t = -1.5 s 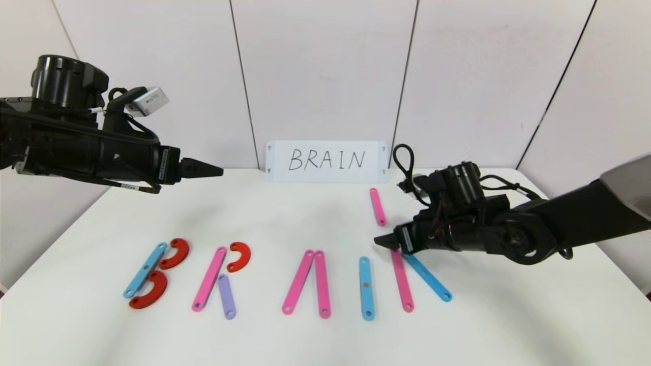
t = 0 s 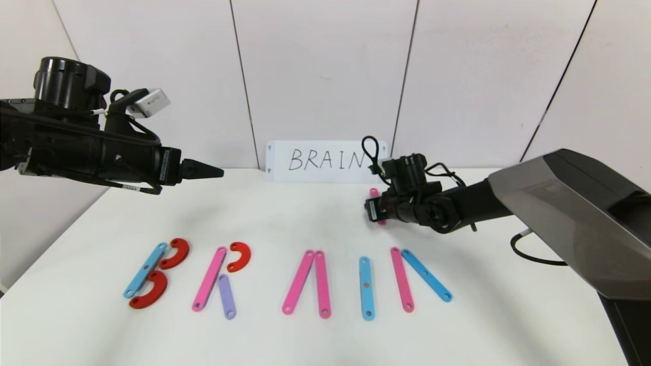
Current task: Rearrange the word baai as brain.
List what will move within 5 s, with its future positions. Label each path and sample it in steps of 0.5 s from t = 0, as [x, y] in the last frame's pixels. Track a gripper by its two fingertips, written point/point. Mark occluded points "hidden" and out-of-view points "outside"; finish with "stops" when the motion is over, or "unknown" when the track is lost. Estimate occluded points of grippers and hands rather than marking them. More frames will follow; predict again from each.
pink plastic strip: [377, 206] [379, 207] [400, 210] [431, 233] [449, 256] [451, 266] [451, 270] stops
robot's right gripper: [371, 206]/[386, 202] [376, 205]/[381, 204] [396, 206]/[401, 206] [428, 228]/[434, 228] [444, 249]/[451, 250] [445, 258]/[452, 259] [445, 263]/[454, 264] [433, 262]/[469, 267] [430, 255]/[478, 262] [430, 246]/[479, 249] [437, 244]/[485, 238]

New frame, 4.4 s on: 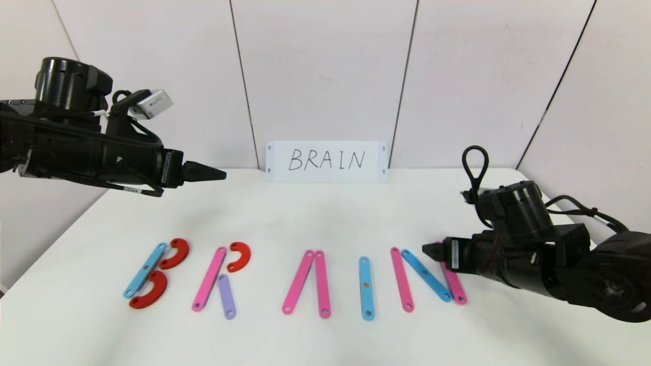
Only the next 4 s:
robot's left gripper: [185, 170]/[220, 175] [179, 170]/[215, 175] [146, 185]/[187, 195] [84, 239]/[133, 262] [6, 318]/[68, 360] outside outside outside outside
robot's right gripper: [430, 248]/[479, 253] [432, 243]/[480, 238] [471, 250]/[521, 239] [555, 278]/[608, 262] outside outside outside outside outside

